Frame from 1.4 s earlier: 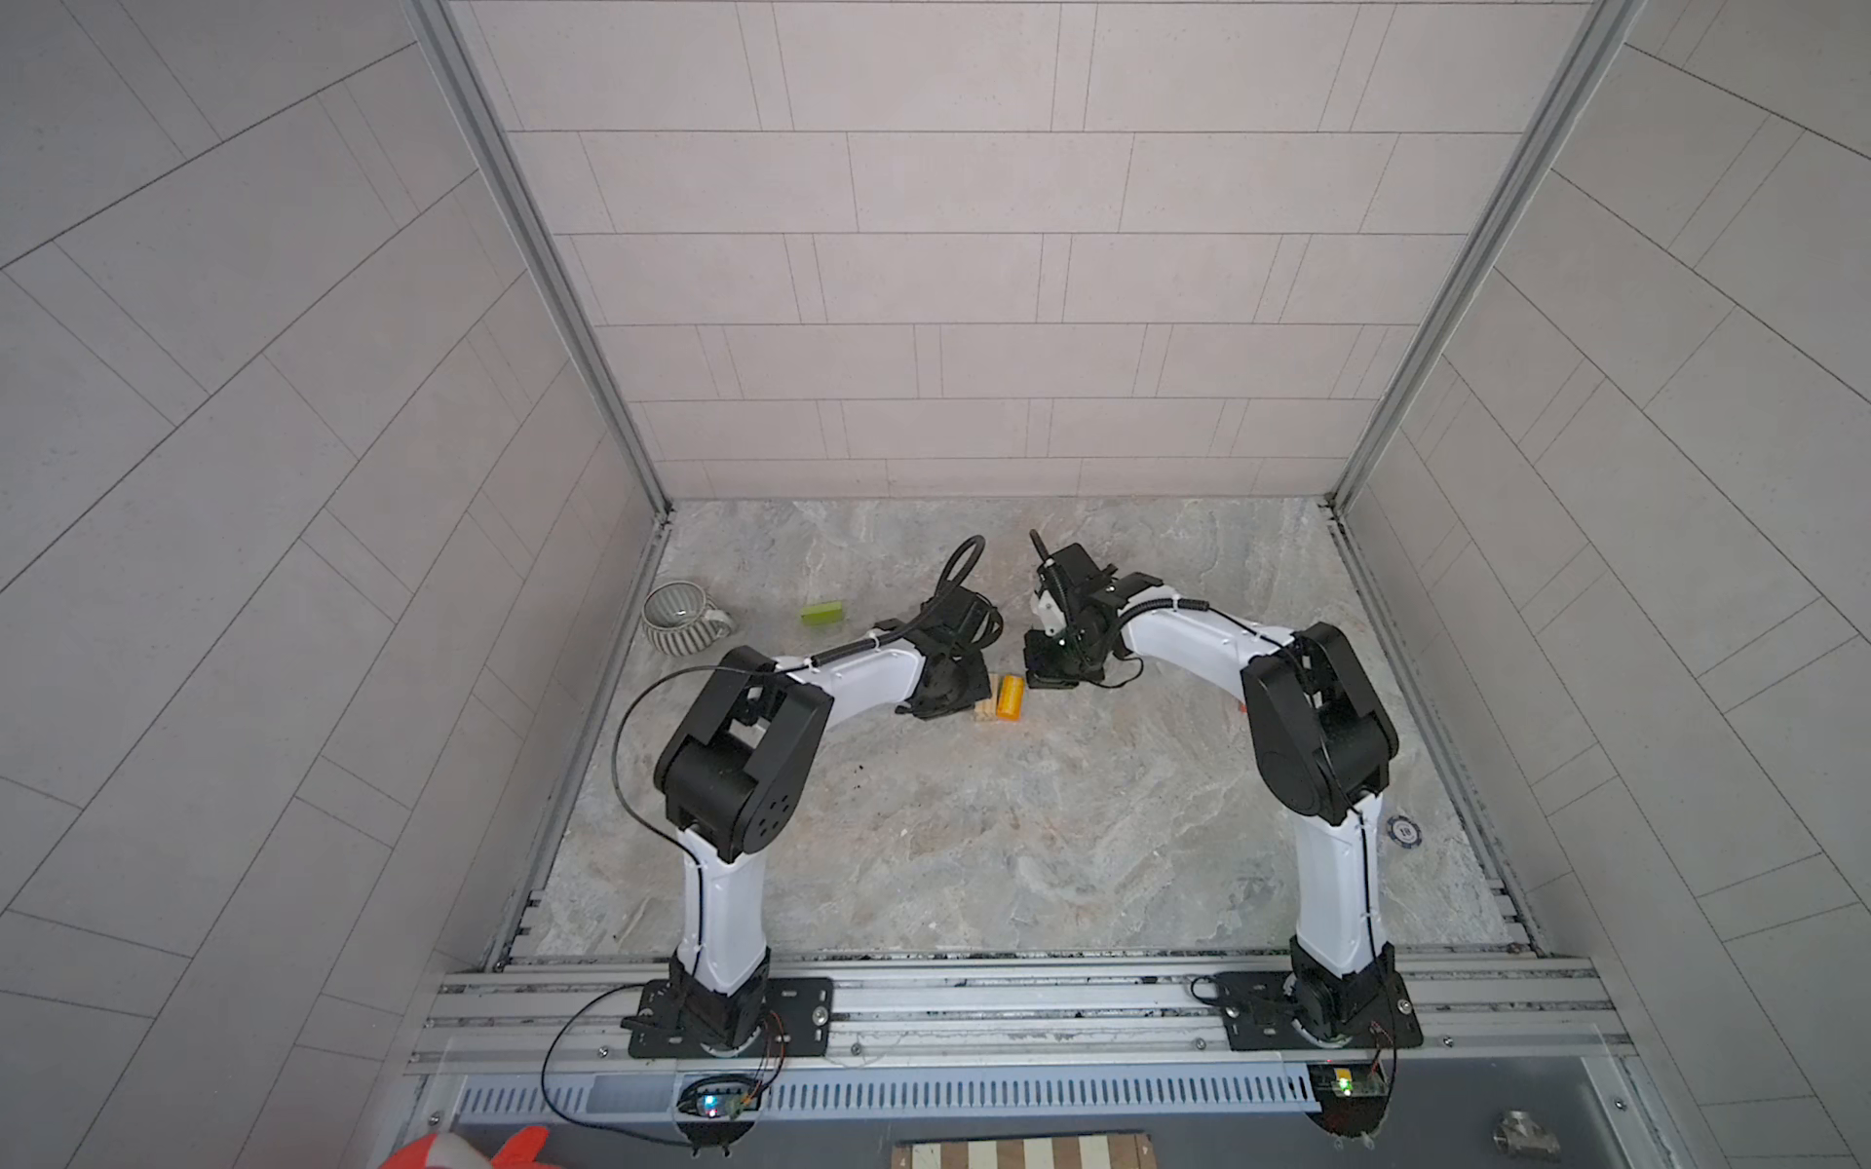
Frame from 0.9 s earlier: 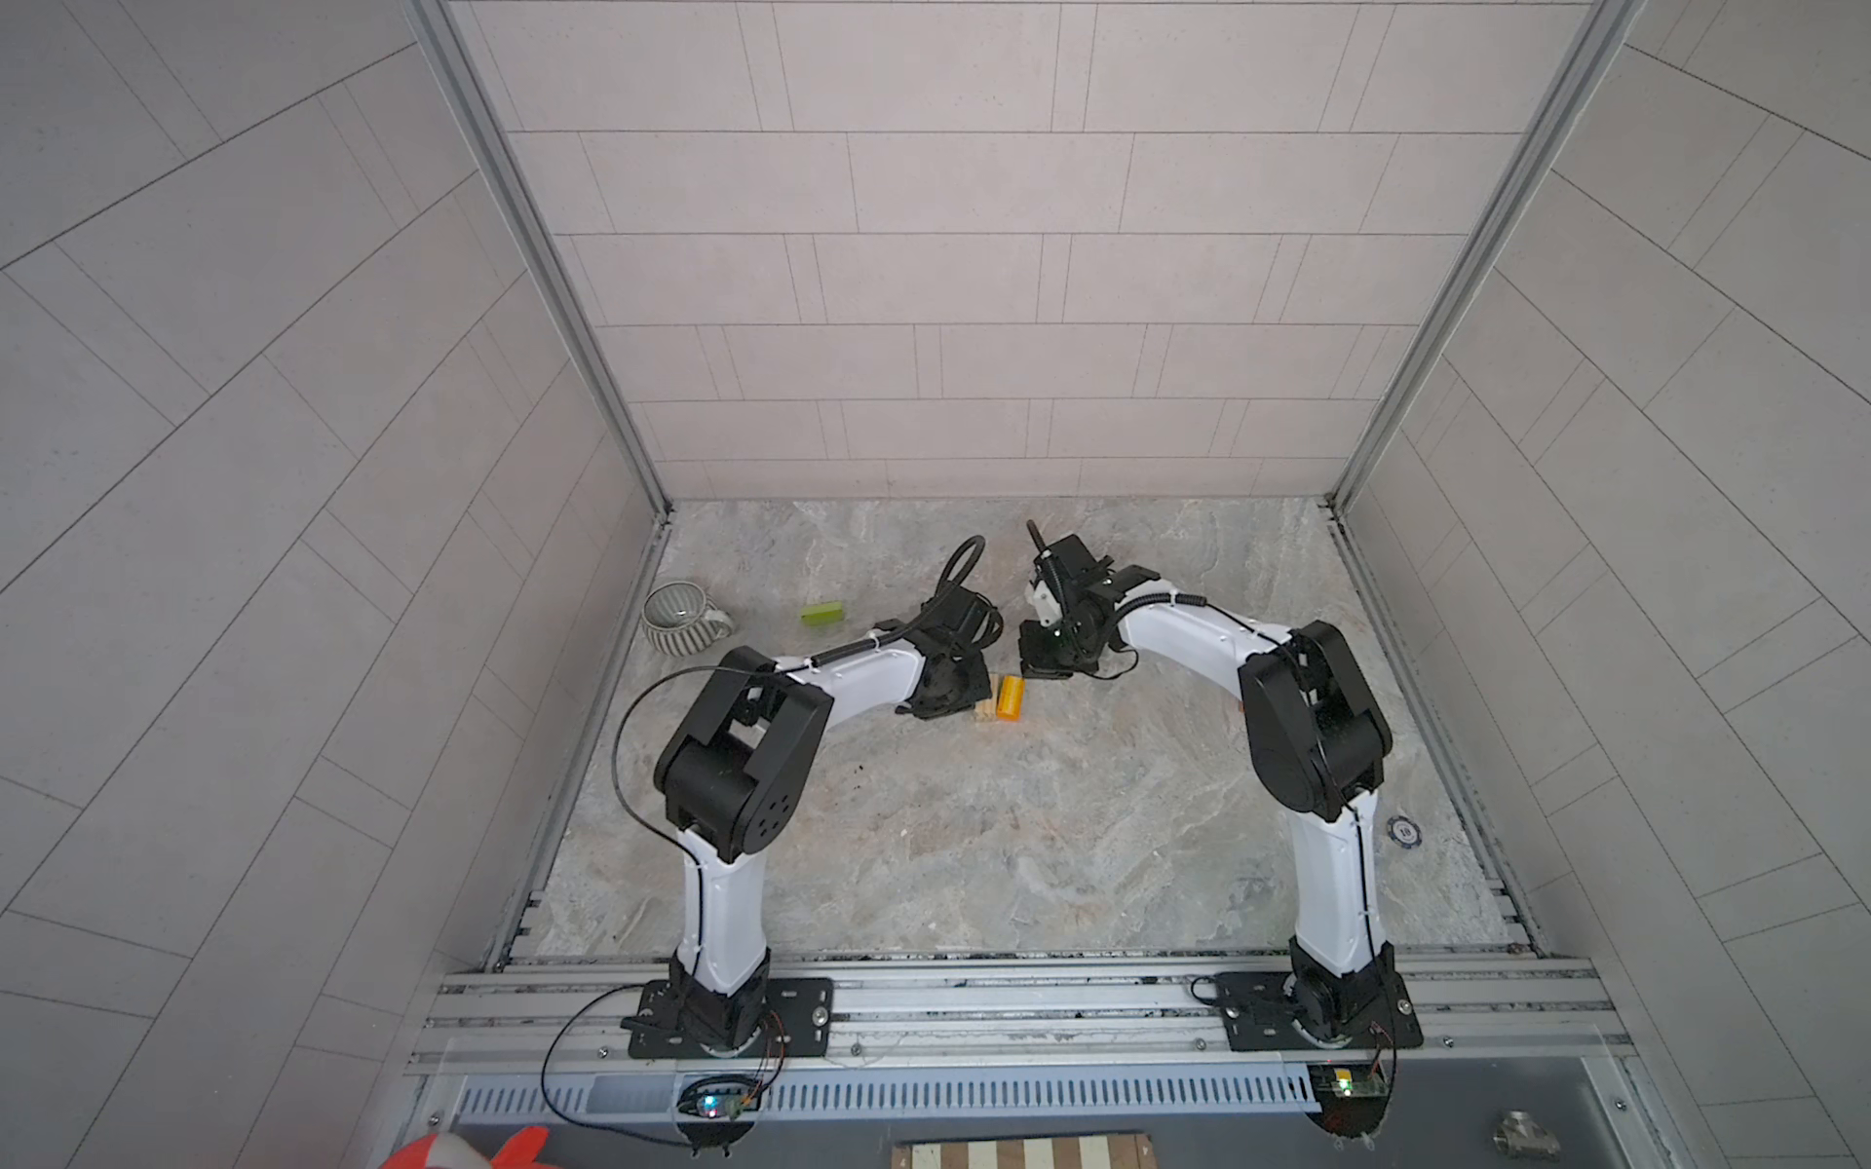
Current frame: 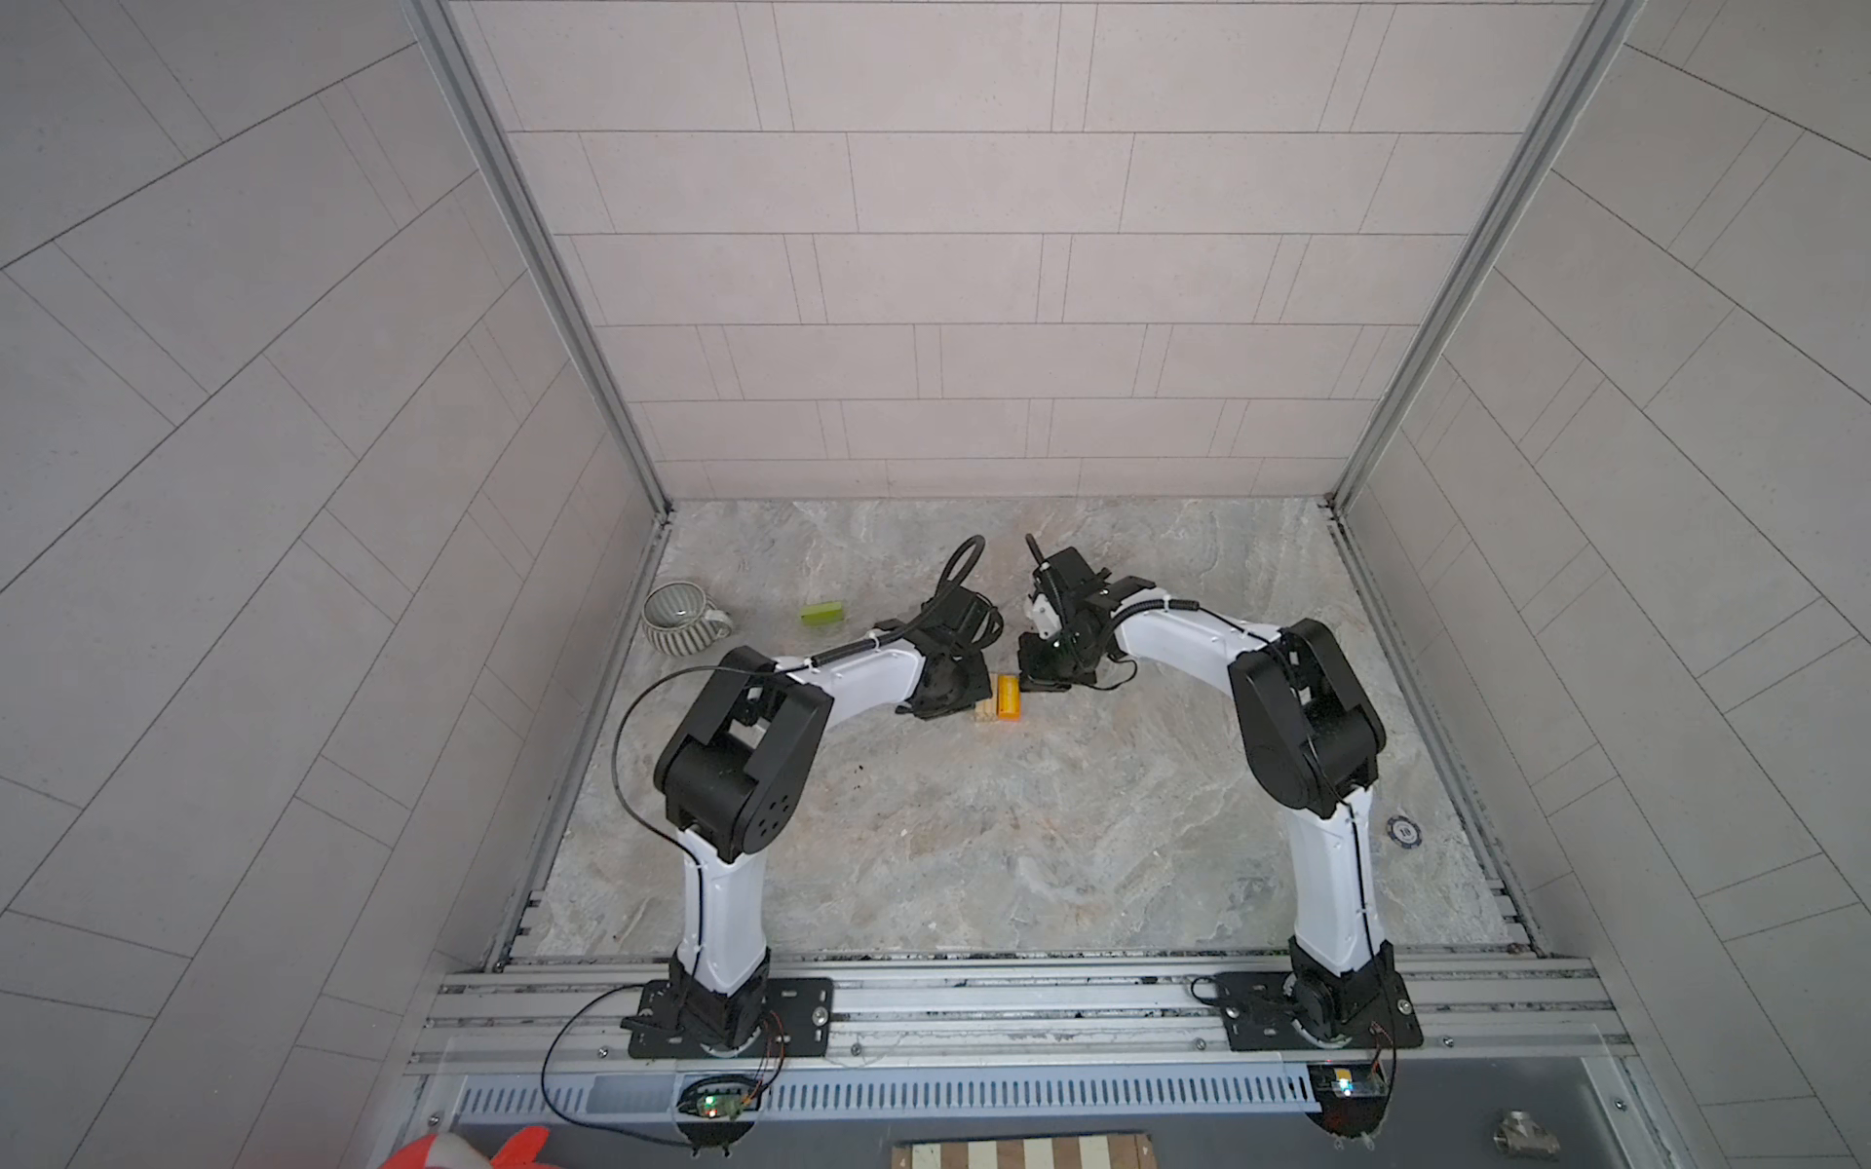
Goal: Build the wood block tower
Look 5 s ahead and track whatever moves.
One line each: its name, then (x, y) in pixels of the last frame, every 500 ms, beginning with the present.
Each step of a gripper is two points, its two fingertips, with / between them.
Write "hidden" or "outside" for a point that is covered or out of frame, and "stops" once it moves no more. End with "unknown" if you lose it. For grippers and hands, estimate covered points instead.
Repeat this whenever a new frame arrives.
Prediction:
left gripper: (985, 701)/(982, 675) (926, 683)/(938, 660) (866, 664)/(895, 646) (811, 653)/(853, 638) (779, 676)/(826, 655) (769, 694)/(836, 655) (766, 698)/(842, 652) (769, 696)/(837, 649) (777, 696)/(830, 655) (802, 696)/(848, 661) (893, 659)/(940, 642)
right gripper: (1023, 690)/(1020, 655) (1042, 689)/(1044, 661) (1061, 688)/(1068, 667) (1078, 687)/(1091, 673) (1086, 690)/(1101, 675) (1080, 690)/(1095, 675) (1076, 690)/(1090, 675) (1073, 692)/(1088, 678) (1073, 693)/(1088, 678) (1075, 694)/(1089, 680) (1104, 687)/(1118, 672)

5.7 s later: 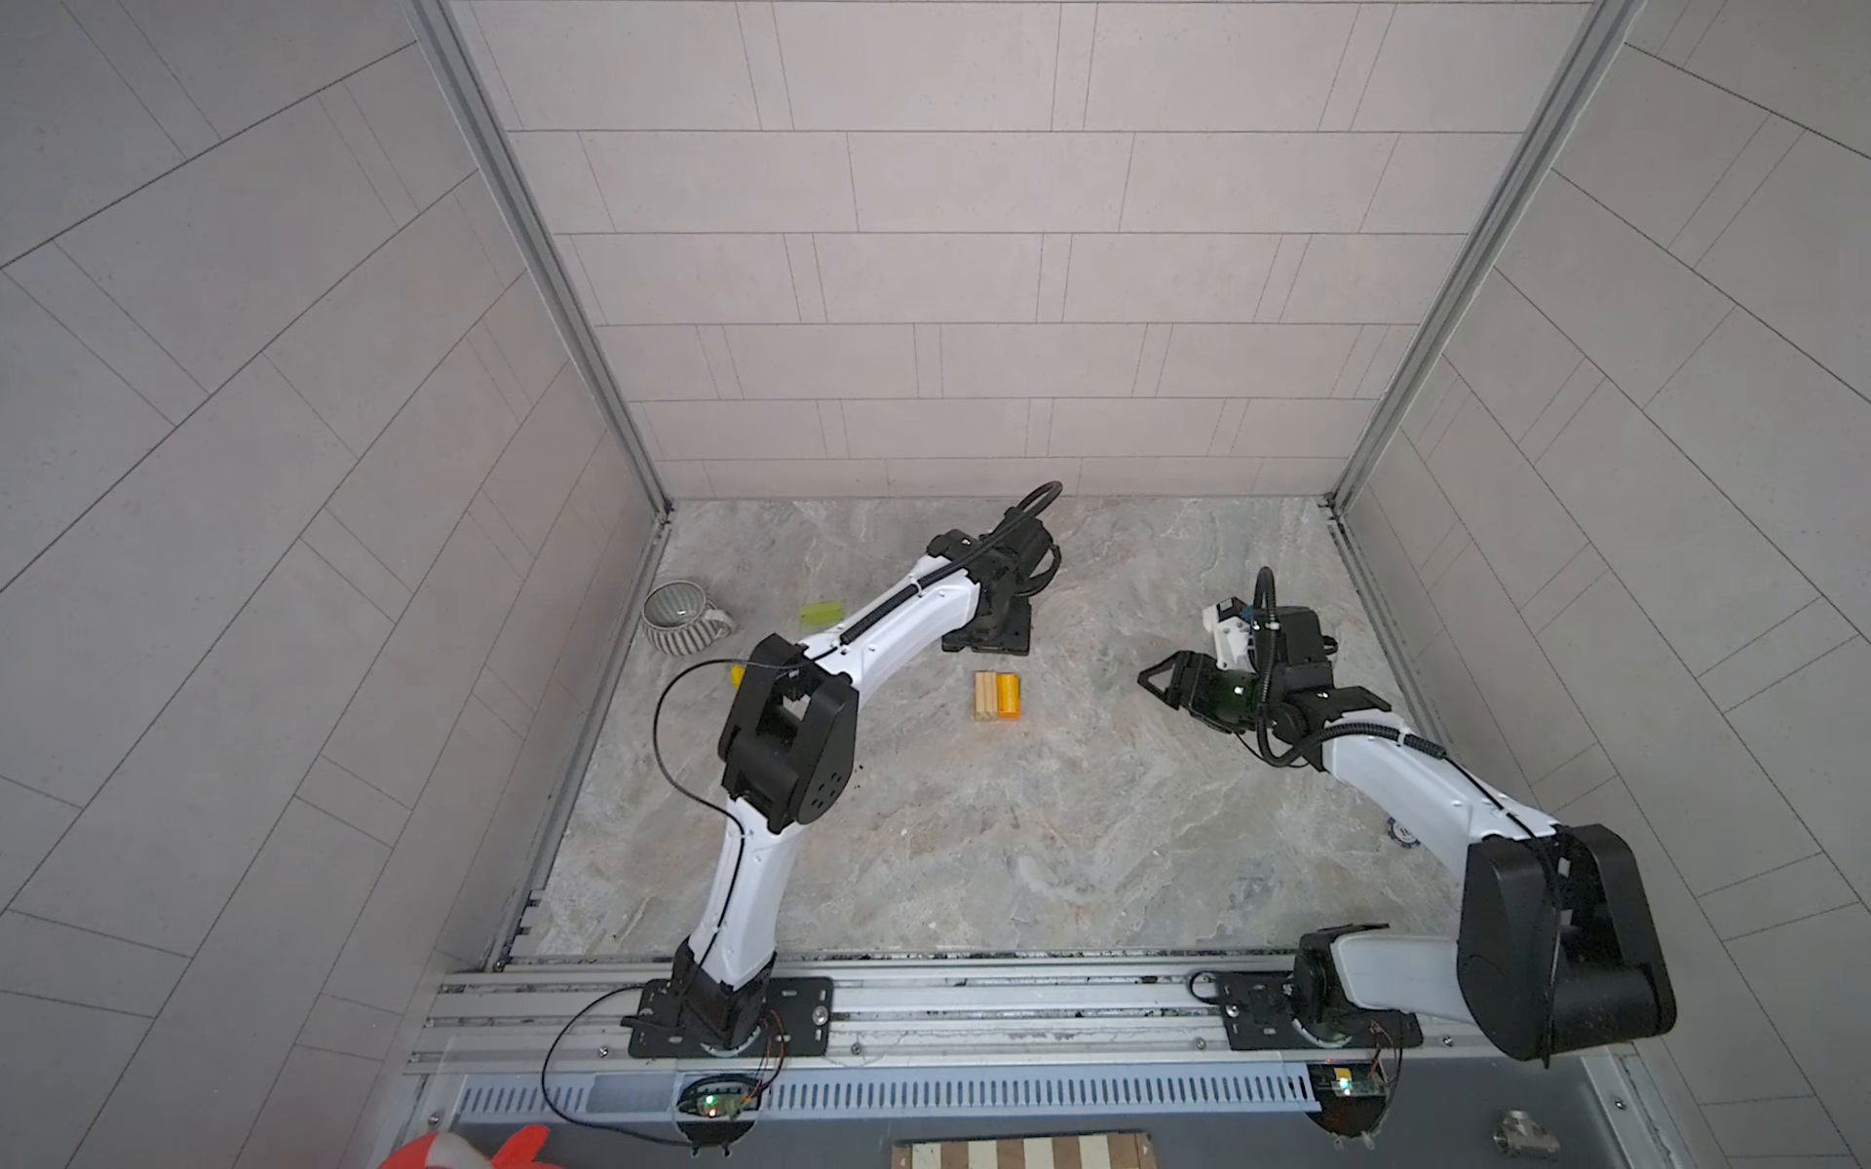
left gripper: (973, 652)/(1026, 652) (976, 669)/(1032, 672) (973, 684)/(1029, 684) (973, 687)/(1029, 687) (973, 690)/(1029, 690) (970, 687)/(1035, 688) (972, 692)/(1035, 682) (990, 737)/(1000, 694) (961, 781)/(967, 737) (949, 800)/(955, 754) (945, 803)/(950, 756)
right gripper: (1140, 681)/(1155, 666) (1140, 690)/(1155, 675) (1137, 684)/(1152, 669) (1134, 687)/(1149, 673) (1134, 690)/(1149, 675) (1136, 690)/(1151, 676) (1153, 690)/(1164, 671) (1202, 682)/(1206, 651) (1231, 692)/(1259, 681) (1236, 701)/(1283, 711) (1235, 703)/(1281, 711)

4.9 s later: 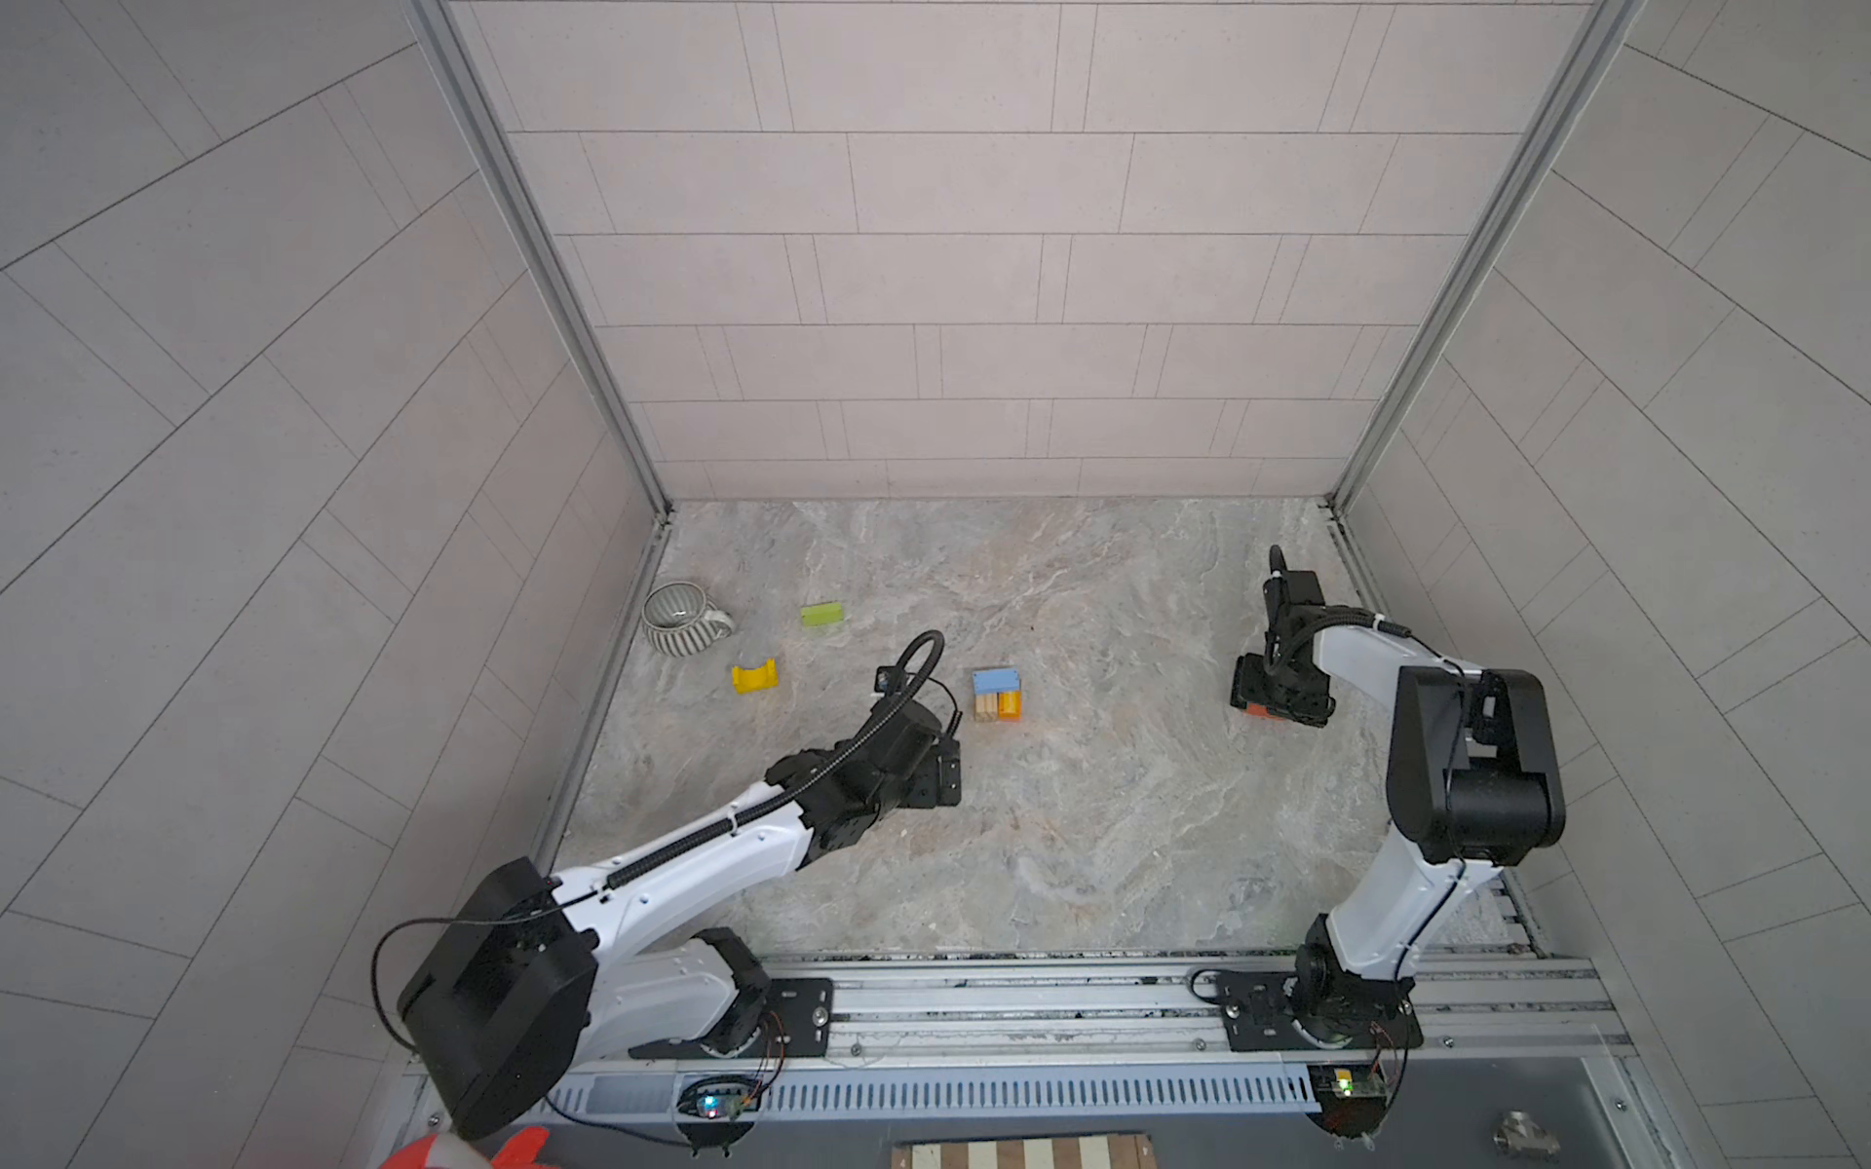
red-orange block: (1263, 704) hidden hidden hidden hidden hidden hidden (1000, 704) stops
left gripper: (947, 804)/(953, 757) (937, 800)/(943, 755) (926, 794)/(930, 751) (913, 783)/(908, 741) (906, 783)/(898, 739) stops
right gripper: (1240, 704)/(1286, 713) (1223, 698)/(1267, 707) (1188, 690)/(1228, 697) (1089, 691)/(1115, 683) (1006, 716)/(1009, 681) (979, 716)/(982, 681) (973, 716)/(1014, 710) stops

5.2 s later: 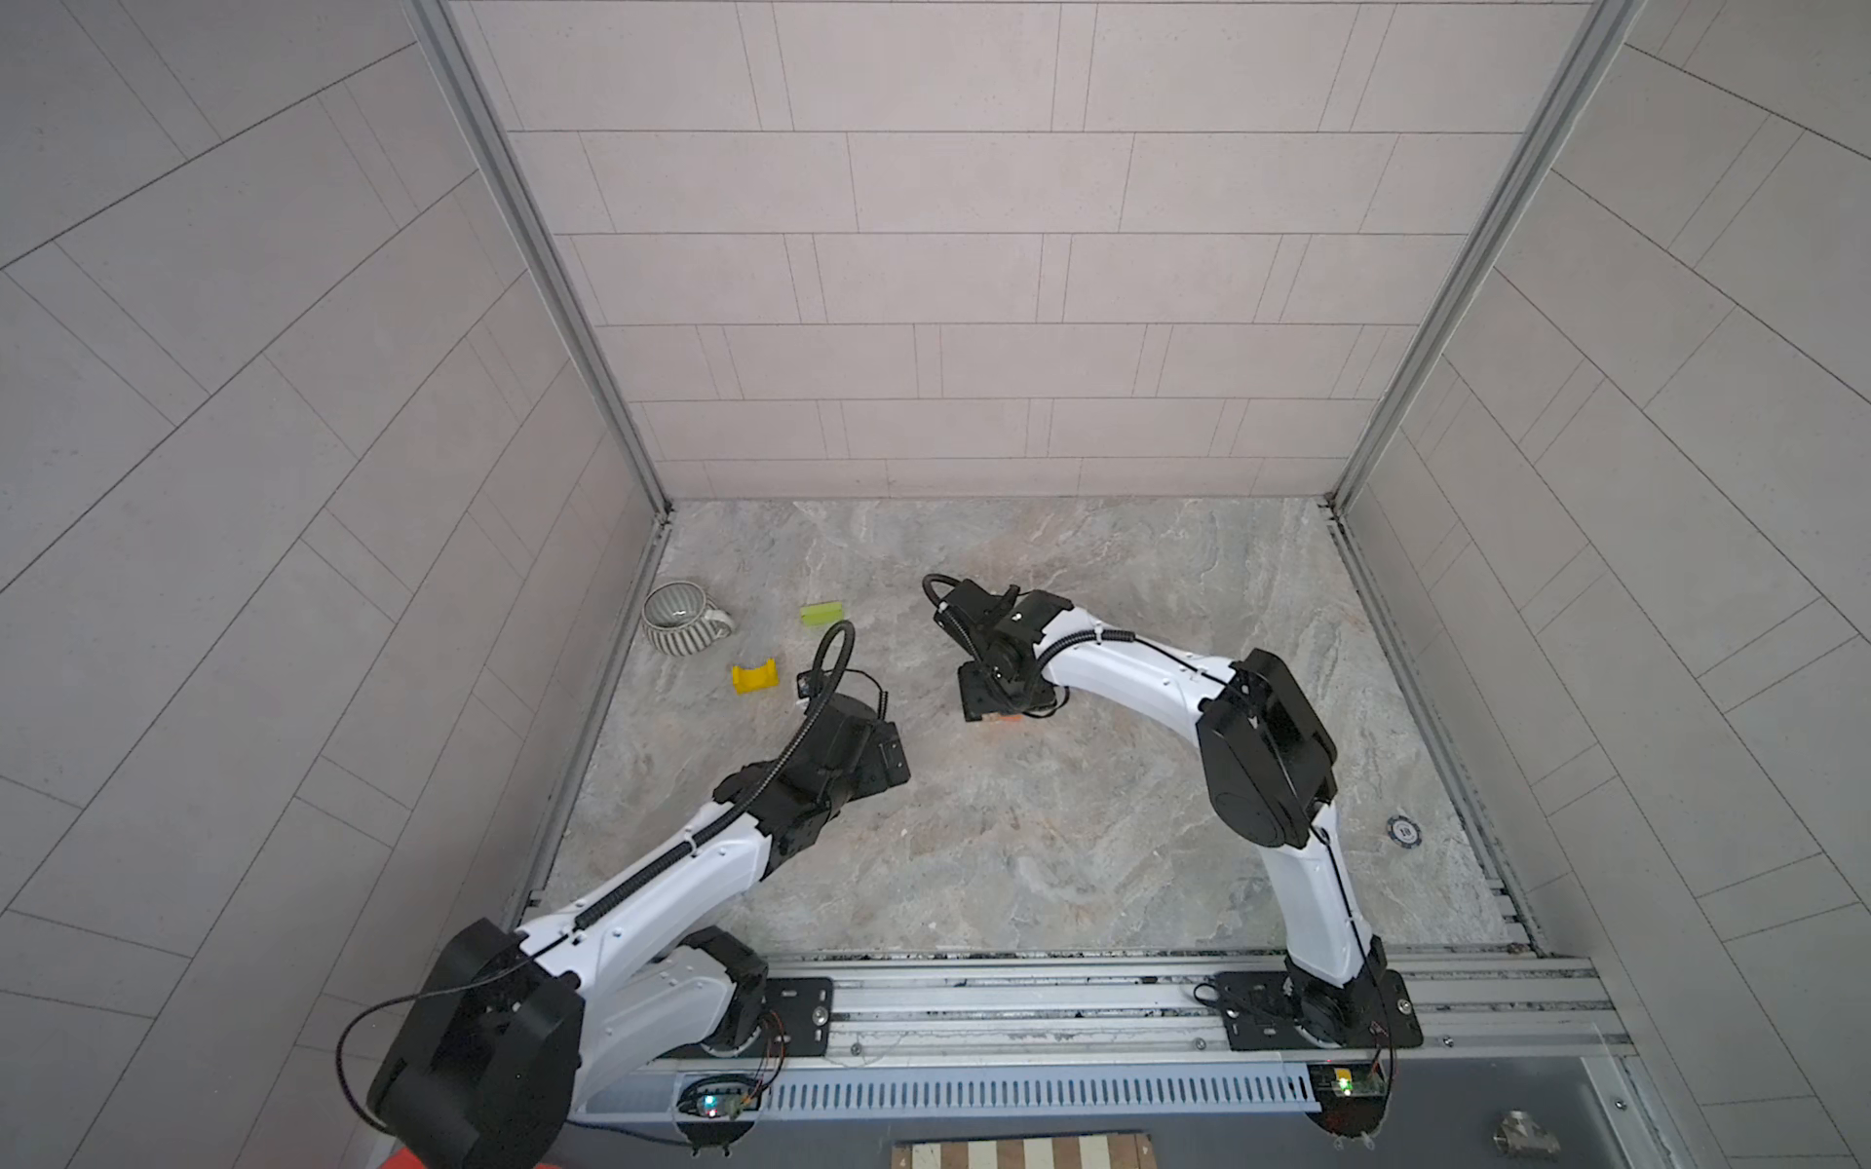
left gripper: (903, 780)/(892, 736) (882, 731)/(875, 694) (832, 652)/(880, 632) (812, 611)/(873, 603) (810, 613)/(862, 610) (810, 618)/(863, 611) (818, 626)/(866, 620) (857, 626)/(896, 627) (894, 627)/(925, 632) (866, 625)/(903, 631) (824, 621)/(880, 621)
right gripper: (968, 719)/(1029, 710) (1022, 723)/(1015, 680) (1091, 744)/(1064, 705) (1093, 762)/(1058, 721) stops

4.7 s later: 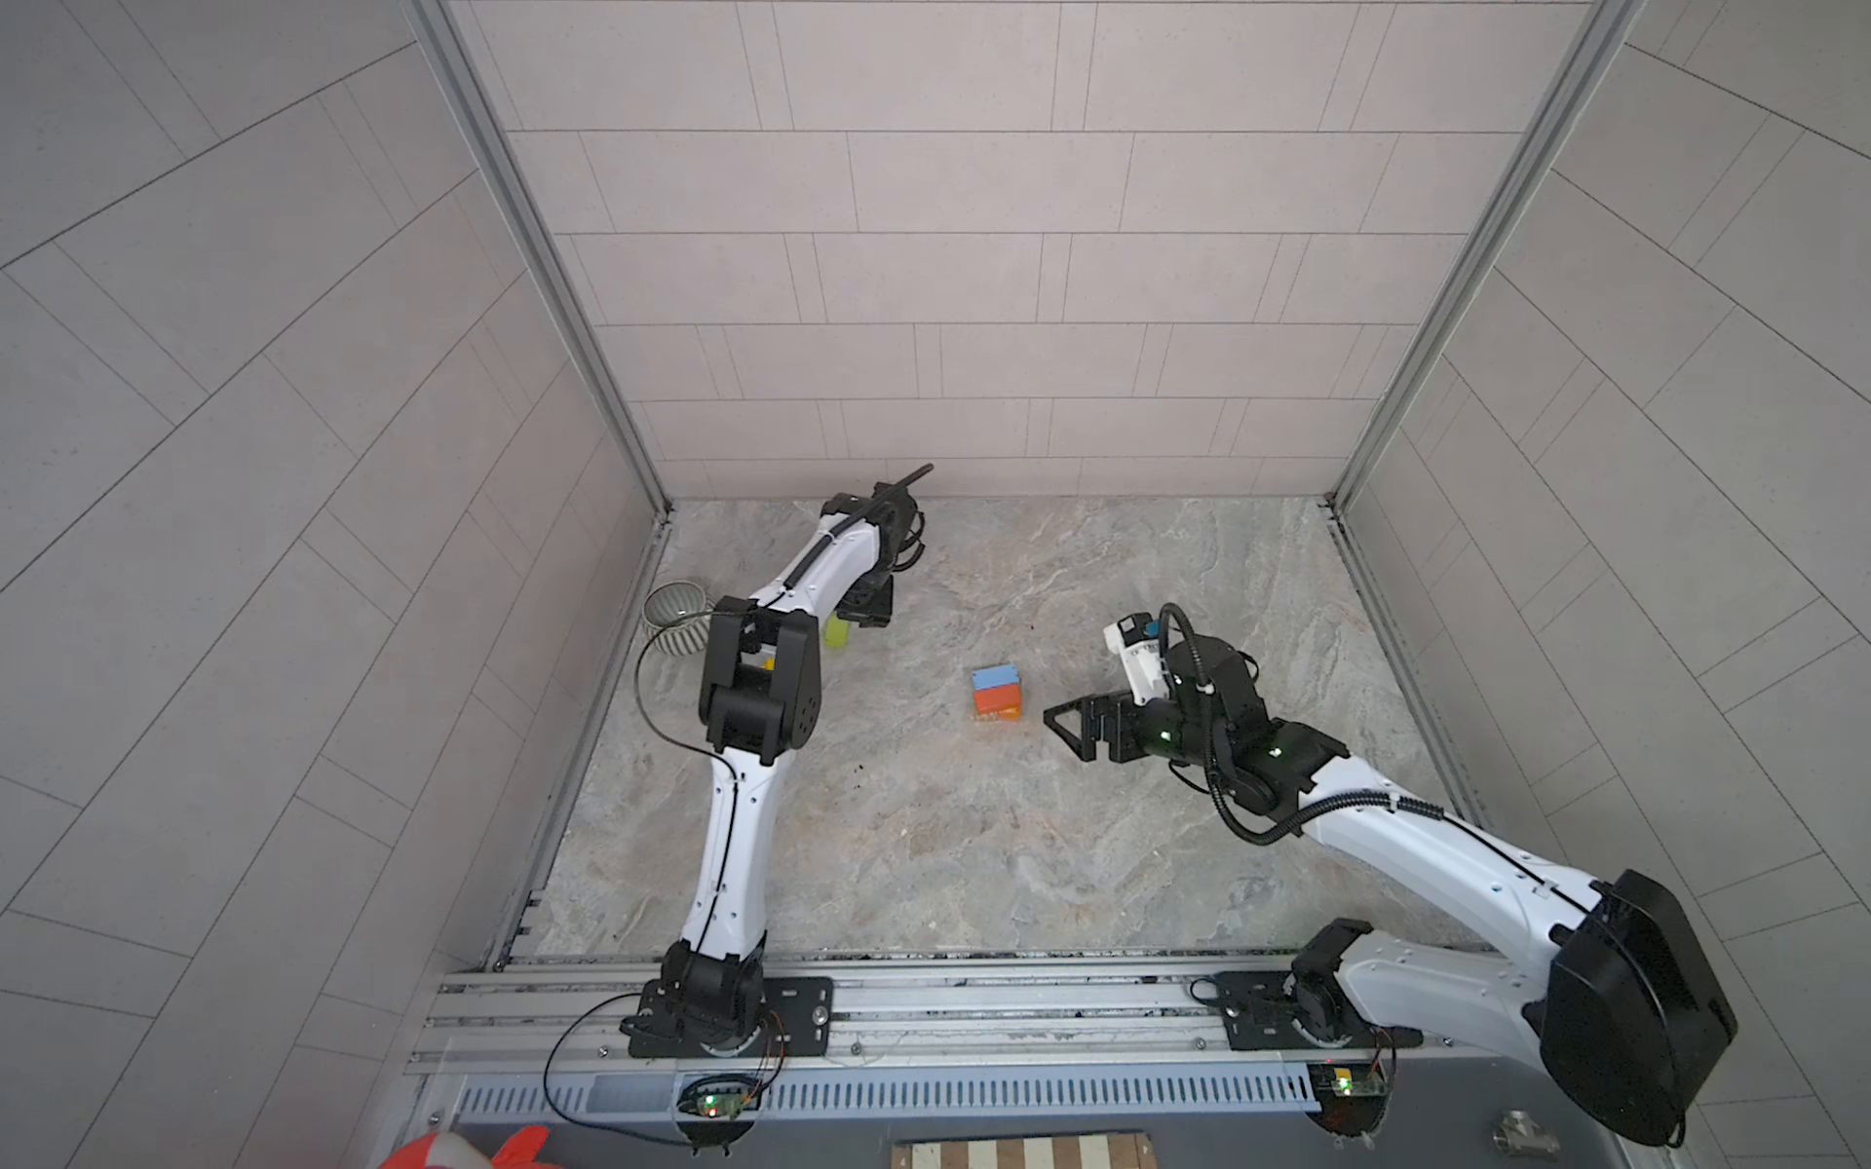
lime green block: (839, 628) (839, 628) (840, 628) (841, 628) (842, 628) (852, 621) (935, 668) (978, 680) (989, 679) stops
left gripper: (839, 620)/(883, 625) (815, 622)/(878, 618) (813, 626)/(871, 620) (817, 630)/(863, 624) (821, 631)/(860, 625) (831, 626)/(869, 618) (914, 671)/(952, 662) (957, 686)/(998, 677) (969, 682)/(1010, 678) (976, 690)/(1017, 687) (972, 692)/(1024, 687)
right gripper: (1085, 760)/(1044, 716) (1085, 760)/(1044, 716) (1085, 760)/(1044, 716) (1085, 760)/(1044, 716) (1085, 760)/(1044, 716) (1105, 742)/(1069, 703) (1131, 739)/(1101, 701) (1149, 737)/(1120, 704) stops

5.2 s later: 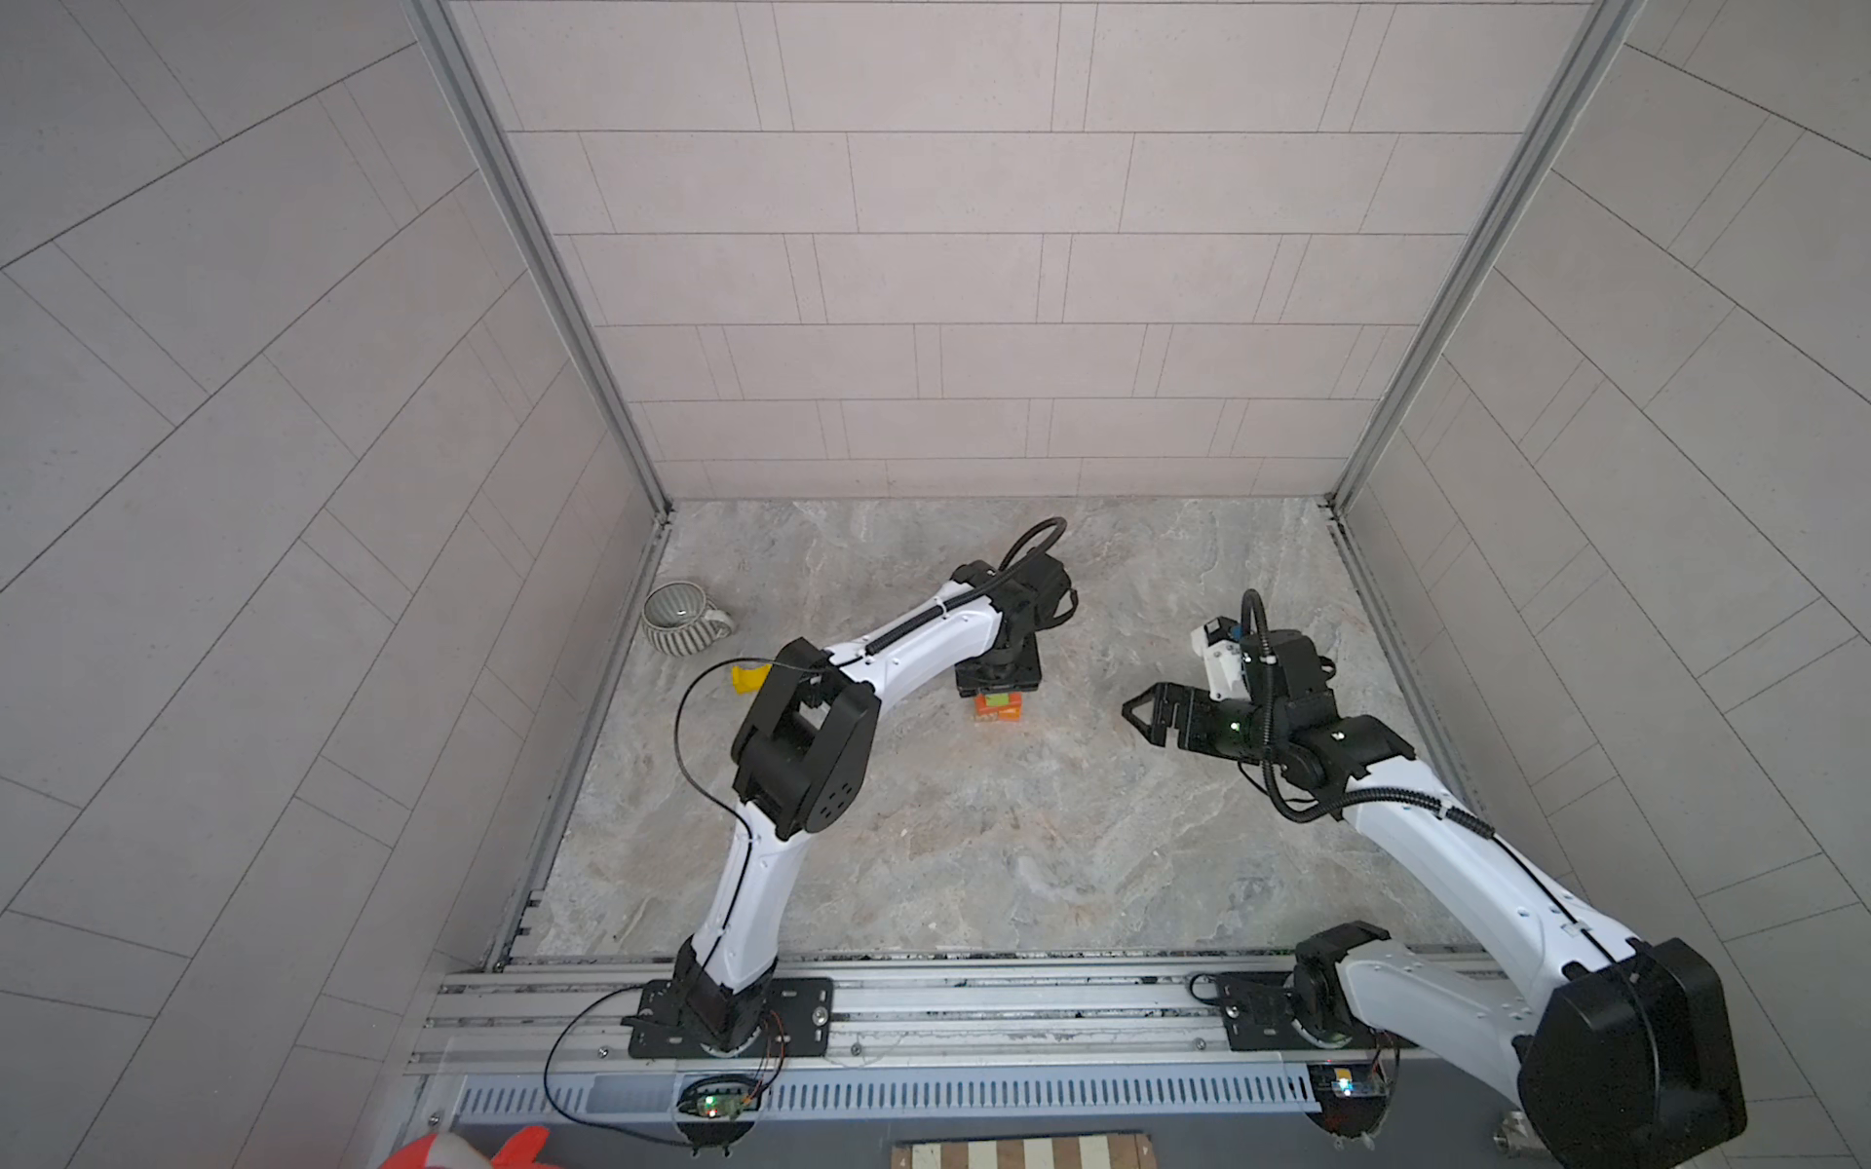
yellow arch block: (754, 675) (754, 675) (754, 675) (754, 675) (754, 675) (761, 674) (800, 666) (870, 654) (910, 652) stops
left gripper: (971, 693)/(1026, 687) (953, 675)/(1009, 669) (839, 714)/(876, 700) (765, 745)/(791, 724) (761, 754)/(788, 731) (760, 757)/(786, 734) (761, 756)/(787, 733) (765, 755)/(791, 732) stops
right gripper: (1152, 742)/(1123, 710) (1152, 739)/(1126, 704) (973, 710)/(954, 680) (835, 693)/(822, 665) (796, 701)/(780, 670) (788, 697)/(775, 665) (818, 687)/(807, 658) (890, 674)/(880, 645) (931, 661)/(918, 631) (958, 628)/(943, 595) (1020, 605)/(1006, 570)

